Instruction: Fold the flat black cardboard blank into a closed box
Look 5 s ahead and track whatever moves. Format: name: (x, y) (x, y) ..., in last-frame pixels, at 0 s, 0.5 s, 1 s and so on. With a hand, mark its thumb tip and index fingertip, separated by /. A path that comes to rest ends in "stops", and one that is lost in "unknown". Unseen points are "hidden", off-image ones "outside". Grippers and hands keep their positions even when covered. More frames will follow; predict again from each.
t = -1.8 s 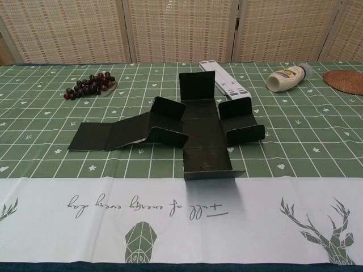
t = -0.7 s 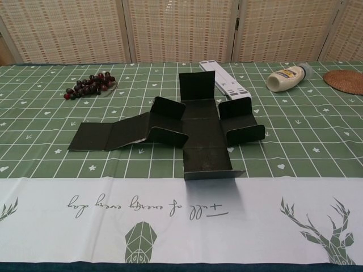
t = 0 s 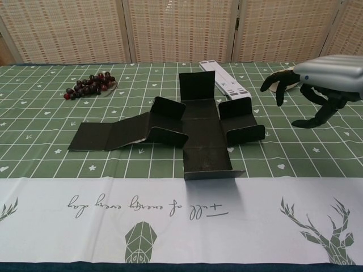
black cardboard box: (183, 129) (181, 130) (177, 137) (173, 147) (173, 147) (177, 141) (181, 135) (181, 135) (161, 144) (139, 148) (131, 148)
right robot hand: (292, 124)/(261, 90) (261, 140)/(235, 119) (230, 148)/(201, 132) (196, 140)/(161, 119) (171, 147)/(135, 129) (155, 132)/(123, 114) (200, 110)/(172, 94) (261, 121)/(234, 107) (227, 157)/(198, 146) (179, 143)/(138, 110) (175, 111)/(136, 73)

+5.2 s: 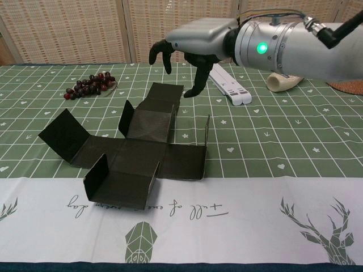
black cardboard box: (131, 148) (131, 148) (141, 150) (145, 151) (145, 151) (148, 146) (156, 126) (174, 129) (178, 132) stops
right robot hand: (184, 96)/(151, 63) (161, 105)/(142, 94) (180, 121)/(157, 109) (201, 128)/(165, 101) (203, 138)/(168, 116) (177, 137)/(171, 129) (151, 137)/(160, 129) (185, 141)/(186, 126) (239, 138)/(200, 93) (254, 141)/(215, 95) (243, 145)/(212, 104)

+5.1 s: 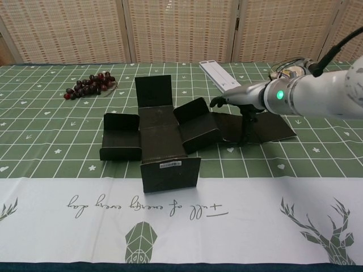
black cardboard box: (179, 132) (175, 133) (170, 136) (167, 138) (165, 139) (164, 139) (168, 139) (178, 139) (176, 144) (174, 150) (172, 155)
left robot hand: outside outside (12, 132)/(43, 70) (33, 137)/(64, 78) (69, 146)/(99, 91) (85, 153)/(113, 96) (107, 154)/(127, 91) (131, 154)/(146, 87) (139, 159)/(150, 94) (144, 170)/(158, 108) (146, 177)/(155, 118)
right robot hand: (239, 146)/(211, 106) (232, 146)/(206, 110) (224, 144)/(199, 109) (219, 142)/(195, 108) (217, 143)/(193, 108) (216, 144)/(192, 108) (213, 142)/(186, 105) (208, 134)/(171, 100) (206, 137)/(164, 106) (208, 135)/(160, 108) (206, 138)/(155, 114)

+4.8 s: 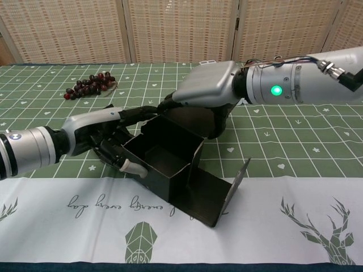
black cardboard box: (173, 153) (171, 158) (169, 159) (171, 157) (177, 147) (179, 146) (177, 159) (176, 162) (168, 150) (152, 130) (129, 108)
left robot hand: (146, 173)/(157, 115) (147, 183)/(152, 124) (146, 185)/(149, 132) (147, 188)/(150, 136) (143, 181)/(152, 132) (141, 177)/(149, 130) (143, 184)/(153, 136) (144, 185)/(153, 137) (136, 173)/(145, 127) (119, 152)/(127, 111) (100, 124)/(108, 91)
right robot hand: (208, 138)/(158, 112) (203, 139)/(149, 117) (197, 138)/(140, 119) (197, 131)/(137, 115) (195, 118)/(127, 95) (200, 118)/(131, 86) (198, 128)/(121, 96) (196, 131)/(117, 94) (201, 128)/(133, 73) (222, 93)/(167, 14) (258, 93)/(208, 5)

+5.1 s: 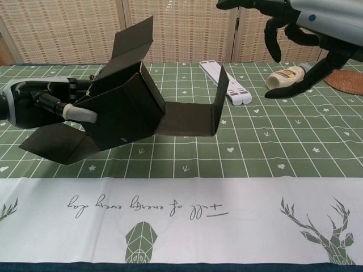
black cardboard box: (124, 104) (118, 91) (113, 92) (115, 110) (130, 130) (139, 140) (142, 144) (143, 146) stops
left robot hand: (96, 118)/(104, 87) (90, 100)/(100, 75) (85, 112)/(98, 78) (96, 135)/(109, 91) (115, 167)/(127, 114) (124, 176)/(138, 122) (129, 181)/(141, 127) stops
right robot hand: (265, 96)/(217, 6) (231, 105)/(190, 13) (190, 94)/(156, 0) (171, 116)/(109, 27) (169, 154)/(109, 99) (174, 165)/(121, 122) (177, 170)/(128, 136) (180, 173)/(136, 145) (182, 173)/(147, 151) (182, 176)/(152, 168) (179, 175)/(157, 173)

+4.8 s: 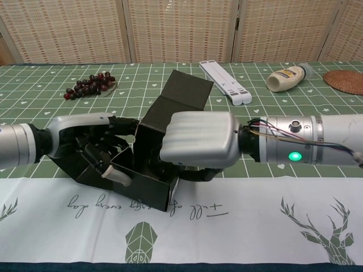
black cardboard box: (143, 147) (142, 148) (142, 148) (142, 149) (143, 148) (146, 148) (146, 146) (145, 151) (145, 152) (120, 148) (109, 148)
left robot hand: (130, 182)/(143, 128) (129, 184)/(142, 129) (129, 185)/(142, 130) (131, 185)/(144, 131) (132, 184)/(145, 130) (133, 185)/(144, 130) (129, 182)/(145, 123) (120, 175)/(141, 114) (97, 151)/(115, 93) (76, 144)/(97, 86) (69, 141)/(90, 83)
right robot hand: (179, 175)/(155, 173) (178, 175)/(159, 174) (179, 175)/(163, 174) (183, 174)/(166, 173) (187, 172)/(168, 170) (191, 167)/(150, 157) (201, 153)/(146, 131) (232, 148)/(179, 118) (246, 162)/(199, 136) (208, 148)/(170, 128) (201, 159)/(170, 121)

